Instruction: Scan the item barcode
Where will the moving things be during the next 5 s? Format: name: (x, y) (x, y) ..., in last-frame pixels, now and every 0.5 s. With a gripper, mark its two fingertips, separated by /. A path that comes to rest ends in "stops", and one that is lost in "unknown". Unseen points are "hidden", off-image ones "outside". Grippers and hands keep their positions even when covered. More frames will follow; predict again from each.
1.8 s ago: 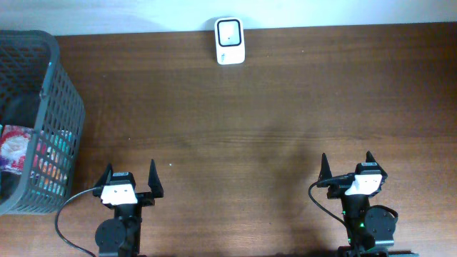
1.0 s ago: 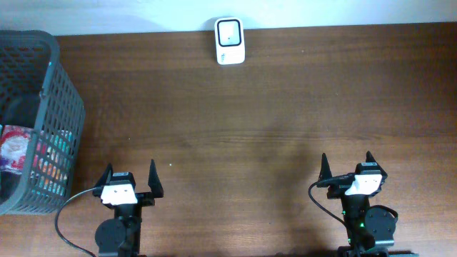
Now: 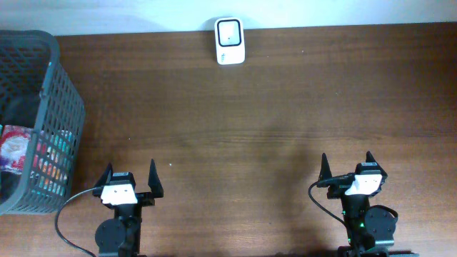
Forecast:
robot's left gripper: (113, 165)/(151, 162) (113, 165)/(151, 162) (94, 156)/(144, 161) (51, 83)/(111, 82) outside outside/(9, 72) outside/(30, 101) (9, 147)/(38, 123) (26, 144)/(51, 121) (29, 156)/(45, 144) (43, 155)/(46, 153)

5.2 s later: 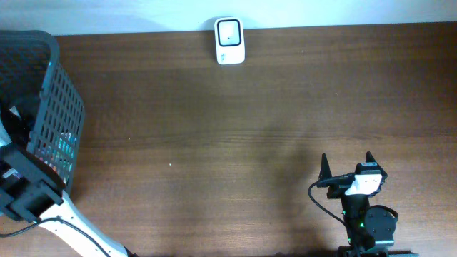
red and purple packet: (20, 153) (16, 57) (138, 45) (233, 87) (244, 116) stops
small orange tissue pack: (52, 171) (52, 171) hidden (52, 171) (52, 171) hidden hidden hidden (52, 171) (53, 171) (44, 161)
robot's left gripper: (45, 151)/(45, 151) outside (146, 22)/(146, 22) (261, 103)/(261, 103) (244, 119)/(269, 124) (198, 51)/(237, 55) (66, 49)/(113, 37) outside/(23, 84) (11, 149)/(41, 129) (45, 168)/(61, 156) (55, 171)/(58, 168)

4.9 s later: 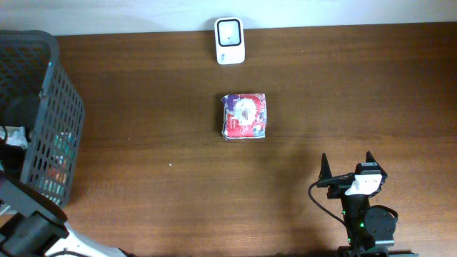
red and purple packet: (244, 116) (244, 116) (244, 116) (244, 116) (246, 116) (256, 115) stops
small orange tissue pack: (55, 173) (0, 114) (9, 29) (116, 80) (218, 128) (228, 128) (225, 127) stops
mint green wipes pouch: (47, 183) (47, 183) (47, 183) (47, 183) (47, 183) (47, 183) (47, 183) (47, 183) (45, 184) hidden (140, 57)
robot's left gripper: (49, 174)/(61, 165) outside (6, 27)/(6, 27) (192, 85)/(192, 85) (216, 124)/(219, 123) (173, 85)/(199, 77) outside (21, 172)/(42, 155) (47, 184)/(53, 179) outside (91, 24)/(91, 24)

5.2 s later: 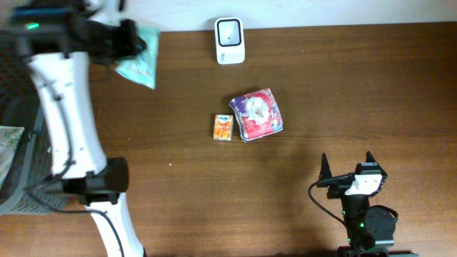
mint green wipes pouch: (140, 57) (194, 119) (200, 123) stops
small teal tissue pack: hidden (61, 142) hidden hidden (61, 142) (61, 142) (97, 128) (136, 114) (167, 111) (171, 121) (171, 121)
robot's left gripper: (142, 45)/(142, 45) (196, 111)/(201, 110) (133, 39)/(158, 31) outside/(2, 96) (46, 152)/(64, 135) (62, 140)/(64, 138) outside (133, 50)/(133, 50) (166, 106)/(166, 106) (171, 117)/(184, 115) (108, 71)/(147, 62)

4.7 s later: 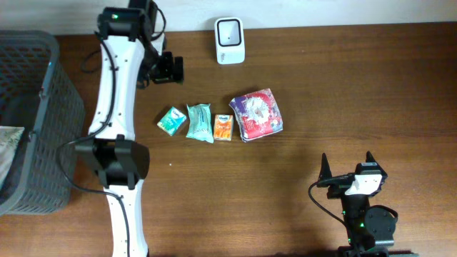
white tube with gold cap: (4, 156) (4, 156) (4, 156) (4, 156) (4, 156) hidden hidden (149, 49) (263, 76) (311, 101) (318, 106)
robot's left gripper: (148, 88)/(182, 83) (67, 67)/(107, 54) outside outside/(20, 137) outside/(21, 158) (8, 172)/(19, 170) outside (150, 58)/(152, 58) (272, 81)/(274, 81) (289, 103)/(305, 101) (202, 66)/(240, 66)

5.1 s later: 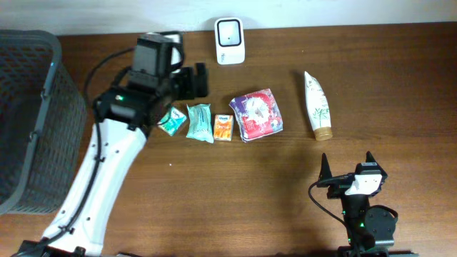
red and purple packet: (256, 115) (256, 115) (256, 115) (256, 115) (256, 115) (256, 115) (256, 115) (256, 115) (248, 115) (245, 116) (256, 118)
robot's left gripper: (171, 75)/(209, 72) (132, 84)/(170, 74) (120, 83)/(159, 73) stops
robot's right gripper: (325, 155)/(362, 152) (325, 154)/(362, 152) (325, 155)/(362, 152) (293, 177)/(322, 150) (296, 115)/(327, 95) (272, 95)/(290, 101) (271, 109)/(291, 121) (271, 115)/(290, 124) (266, 121)/(266, 121) (254, 119)/(268, 122) (315, 112)/(315, 112)

